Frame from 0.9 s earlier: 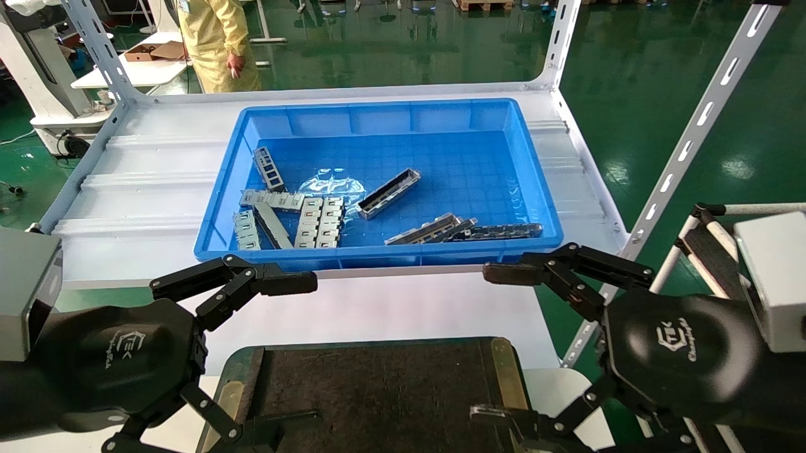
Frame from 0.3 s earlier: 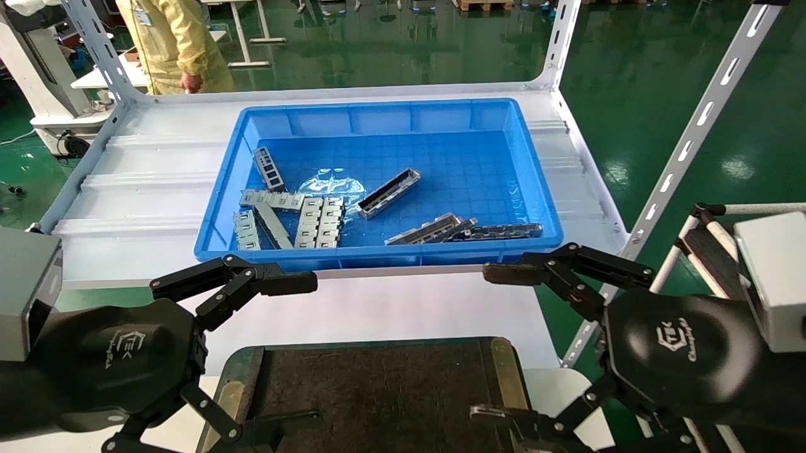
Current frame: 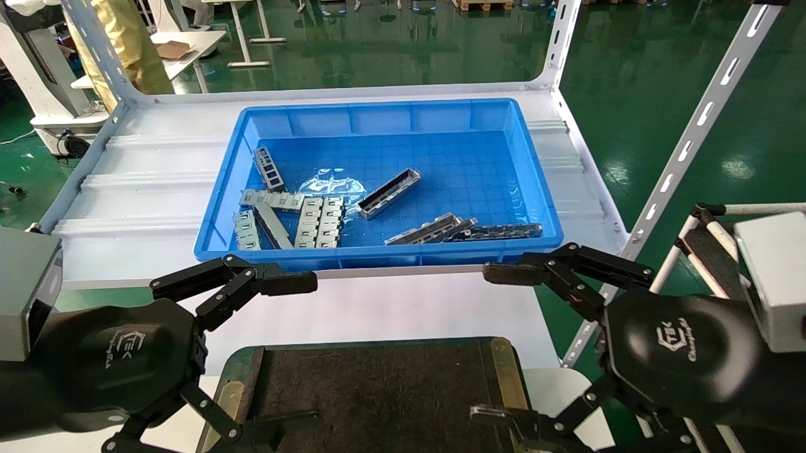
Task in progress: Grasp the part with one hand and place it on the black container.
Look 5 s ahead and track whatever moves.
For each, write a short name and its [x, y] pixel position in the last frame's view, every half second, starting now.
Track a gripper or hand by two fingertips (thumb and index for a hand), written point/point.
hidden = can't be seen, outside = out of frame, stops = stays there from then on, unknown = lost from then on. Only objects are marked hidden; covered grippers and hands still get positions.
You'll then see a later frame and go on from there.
perforated metal bracket: [388, 194] [388, 194] [388, 194] [388, 194] [388, 194] [388, 194] [388, 194] [388, 194] [384, 190] [393, 215] [413, 261]
passerby's left hand: outside [19, 118]/[33, 126] [47, 74]/[59, 83] outside outside outside outside outside outside outside outside
robot's left gripper: [312, 392]/[309, 289] [312, 391]/[309, 289] [331, 349]/[320, 262] [374, 233]/[349, 182] [390, 192]/[360, 156] [378, 193]/[346, 163] [384, 203]/[352, 175] [382, 206]/[355, 184] [378, 200]/[364, 189] [387, 178]/[379, 171] [419, 176]/[411, 167]
robot's right gripper: [519, 397]/[521, 291] [519, 397]/[521, 291] [519, 397]/[521, 291] [519, 397]/[521, 291] [519, 397]/[521, 291] [519, 397]/[521, 291] [518, 396]/[520, 292] [510, 383]/[513, 299] [500, 358]/[502, 317] [498, 342]/[499, 331] [498, 339]/[498, 334]

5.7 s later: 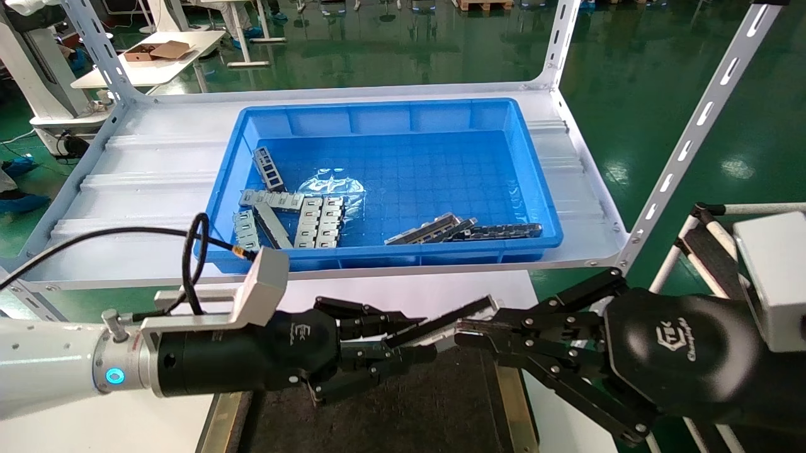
perforated metal bracket: [441, 326] [453, 408] [451, 419] [447, 385] [439, 386] [431, 386] [426, 387] stops
robot's left gripper: [419, 323]/[415, 308] [436, 416]/[430, 402] [445, 435]/[436, 425] [449, 403]/[439, 399] [444, 387]/[433, 386] [432, 390]/[422, 390] [427, 396]/[417, 396] [427, 400]/[414, 401] [433, 395]/[409, 397] [441, 378]/[404, 376] [419, 391]/[380, 376]
robot's right gripper: [498, 339]/[498, 334] [498, 339]/[498, 334] [498, 339]/[498, 334] [498, 339]/[498, 334] [498, 339]/[498, 334] [498, 339]/[498, 334] [498, 339]/[498, 334] [498, 341]/[499, 332] [500, 357]/[502, 318] [509, 382]/[512, 300] [518, 395]/[520, 292]

